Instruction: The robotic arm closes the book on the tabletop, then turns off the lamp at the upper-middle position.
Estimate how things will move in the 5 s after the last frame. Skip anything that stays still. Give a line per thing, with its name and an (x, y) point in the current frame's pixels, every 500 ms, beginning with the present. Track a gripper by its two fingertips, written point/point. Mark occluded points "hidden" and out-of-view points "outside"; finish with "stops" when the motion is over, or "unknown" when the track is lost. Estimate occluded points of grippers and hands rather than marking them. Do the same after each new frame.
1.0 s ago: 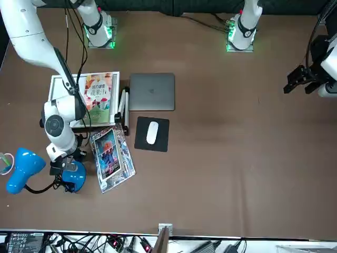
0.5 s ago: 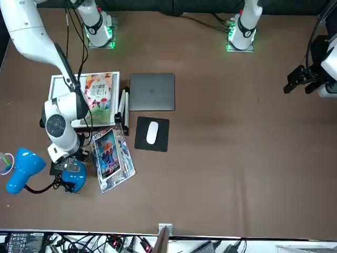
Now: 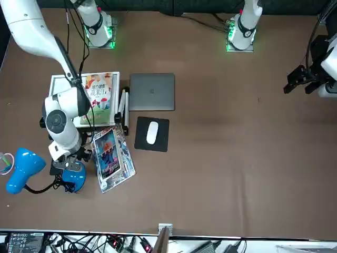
left gripper: (86, 162)/(88, 161) (93, 160)/(95, 159) (100, 151)/(102, 150) (96, 133)/(98, 132) (90, 114)/(92, 113) (74, 96)/(76, 95) (53, 83)/(55, 81) (41, 76)/(44, 74) (36, 80)/(38, 78) (43, 89)/(45, 86) (44, 89)/(46, 86)

